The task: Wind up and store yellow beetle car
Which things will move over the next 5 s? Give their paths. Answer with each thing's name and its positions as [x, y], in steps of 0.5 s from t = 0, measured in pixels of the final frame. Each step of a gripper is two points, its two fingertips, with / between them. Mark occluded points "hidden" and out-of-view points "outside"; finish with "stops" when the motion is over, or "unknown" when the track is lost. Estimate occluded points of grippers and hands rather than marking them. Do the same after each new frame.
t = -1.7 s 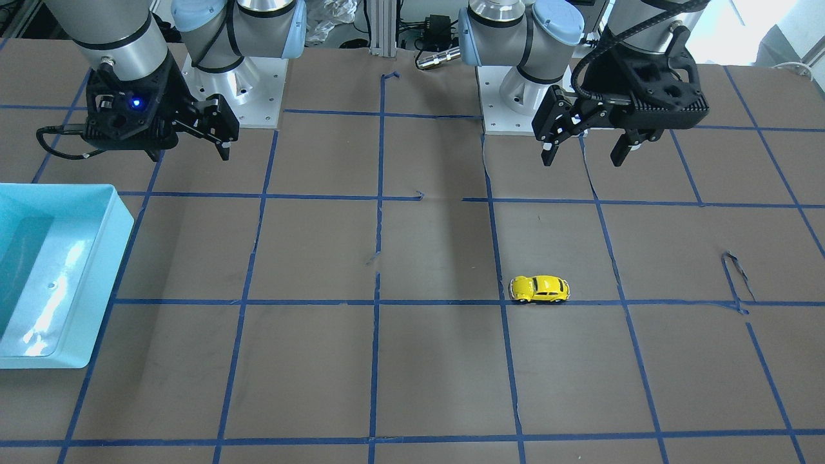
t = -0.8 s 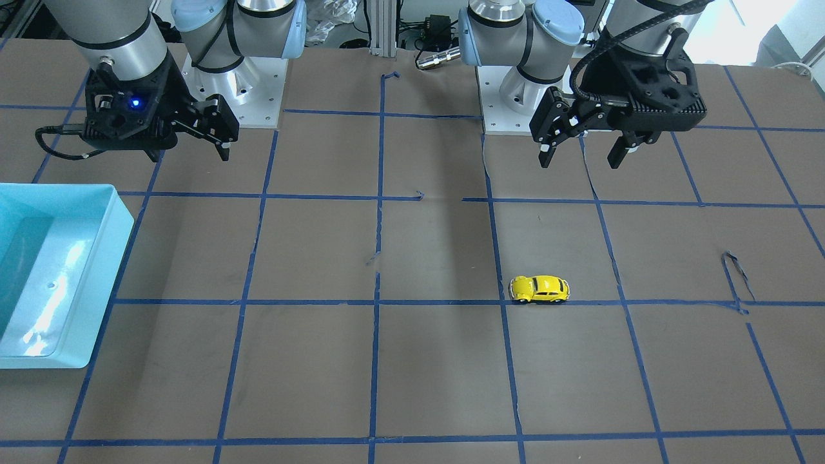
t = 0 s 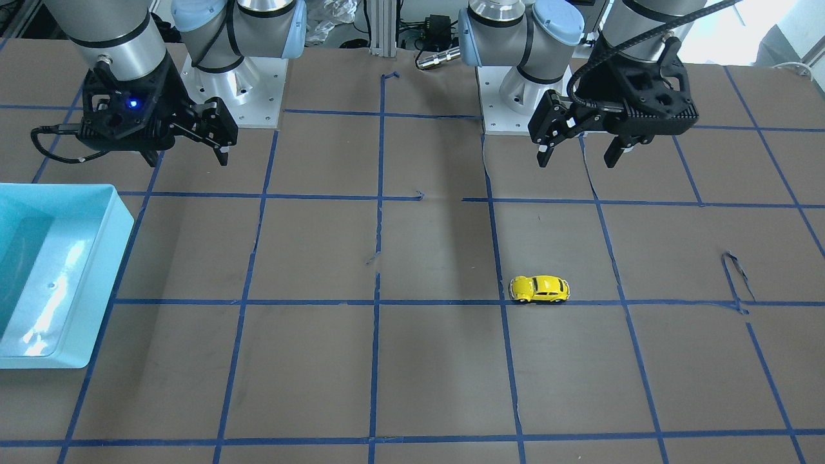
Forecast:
robot's left gripper: [603, 163]/[542, 163] [609, 163]/[547, 163] [610, 161]/[547, 162] [604, 169]/[542, 166] [600, 204]/[547, 180] [588, 255]/[553, 218] [575, 293]/[557, 250] [561, 297]/[554, 258] [550, 294]/[544, 261] [552, 300]/[545, 268] [549, 304]/[542, 273]

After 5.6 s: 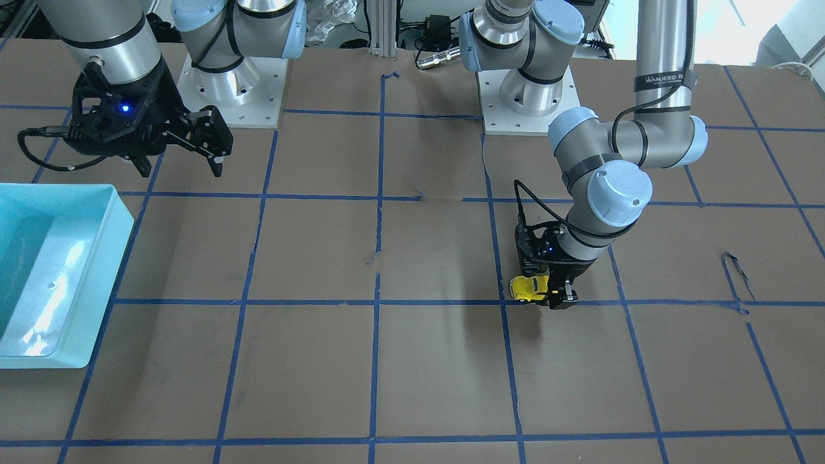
yellow beetle toy car: [539, 289] [539, 289] [539, 289] [540, 287] [556, 287] [573, 286] [584, 286] [587, 286] [544, 289] [442, 294] [295, 302]
robot's left gripper: [544, 304]/[537, 273] [544, 303]/[537, 273] [547, 301]/[540, 271] [549, 300]/[542, 272] [552, 297]/[547, 277] [576, 297]/[570, 277] [598, 296]/[592, 277] [606, 296]/[599, 276] [613, 305]/[600, 265] stops

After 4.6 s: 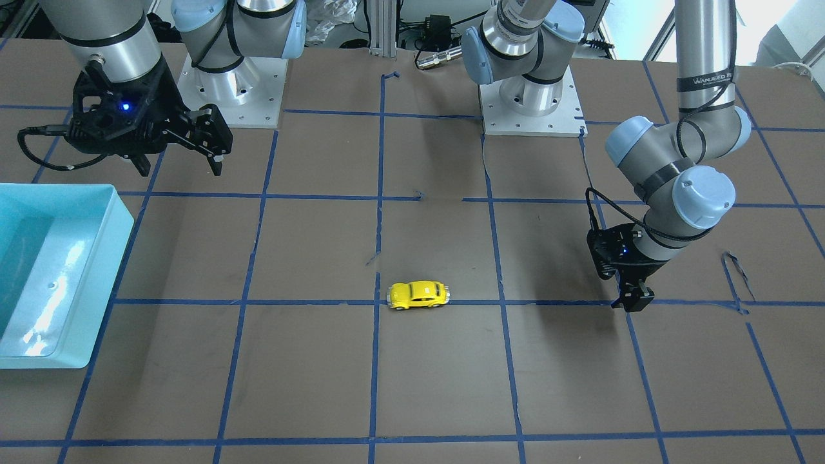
yellow beetle toy car: [418, 295] [256, 304] [146, 311] [144, 311] [141, 312] [139, 312] [139, 312] [139, 312] [139, 312] [143, 311] [142, 305]
robot's left gripper: [614, 305]/[600, 265] [605, 306]/[587, 265] [584, 290]/[554, 251] [573, 253]/[523, 228] [591, 191]/[529, 186] [609, 147]/[544, 153] [613, 160]/[548, 168] [622, 166]/[557, 172] [627, 167]/[562, 172] stops
robot's right gripper: [217, 170]/[151, 171] [217, 169]/[151, 170] [218, 179]/[153, 183] [211, 201]/[152, 229] [165, 225]/[126, 270] [154, 270]/[125, 317] [148, 278]/[127, 325] [150, 280]/[132, 326] [150, 282]/[133, 328] [147, 297]/[138, 320] [156, 294]/[146, 318]

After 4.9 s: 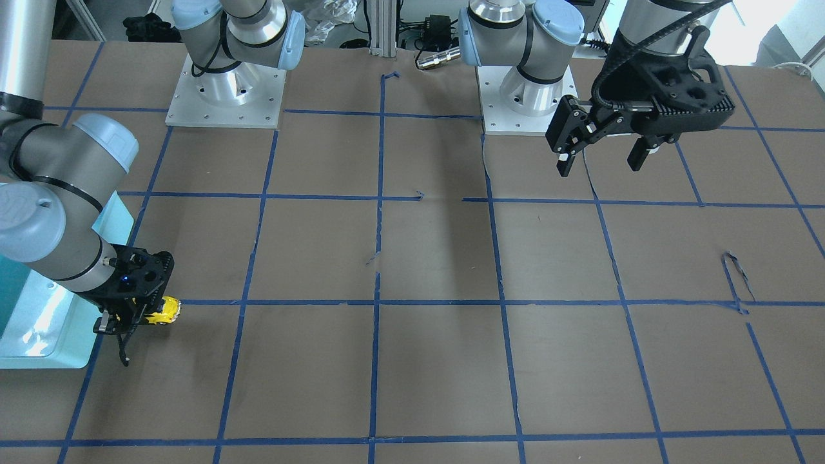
yellow beetle toy car: [148, 311] [117, 281] [96, 278] [76, 279] [57, 281] stops
robot's right gripper: [152, 297]/[143, 320] [129, 267]/[117, 295] [26, 241]/[11, 268] [23, 252]/[11, 277] [45, 258]/[34, 285] [16, 249]/outside [2, 223]/outside [45, 220]/outside [137, 208]/[74, 194] [197, 194]/[132, 181] [201, 192]/[136, 180]

